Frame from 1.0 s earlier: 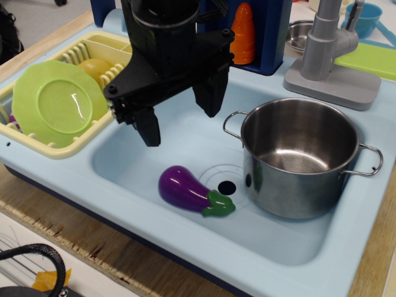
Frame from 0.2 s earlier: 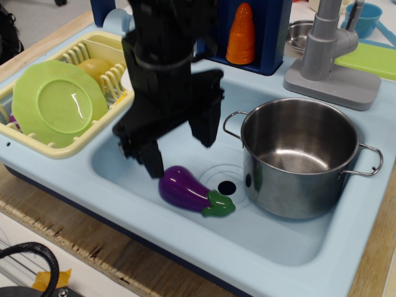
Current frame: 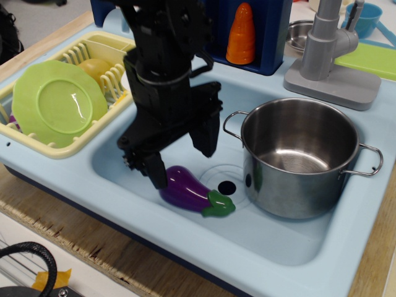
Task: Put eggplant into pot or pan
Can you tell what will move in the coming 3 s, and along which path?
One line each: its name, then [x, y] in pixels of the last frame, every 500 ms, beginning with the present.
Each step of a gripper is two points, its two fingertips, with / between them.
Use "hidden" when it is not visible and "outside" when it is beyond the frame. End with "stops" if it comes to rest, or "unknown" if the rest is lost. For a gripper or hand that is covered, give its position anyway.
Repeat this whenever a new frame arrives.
purple toy eggplant: [192, 192] [189, 192] [186, 192] [197, 146] [230, 93] [286, 120] [283, 162]
stainless steel pot: [299, 157] [296, 152] [293, 147] [296, 160] stops
black robot gripper: [161, 188]/[209, 156] [162, 197]/[205, 169] [164, 206]/[201, 182] [171, 162]/[212, 136] [201, 110]/[246, 82] [262, 124]/[308, 95] [274, 129]/[328, 97]

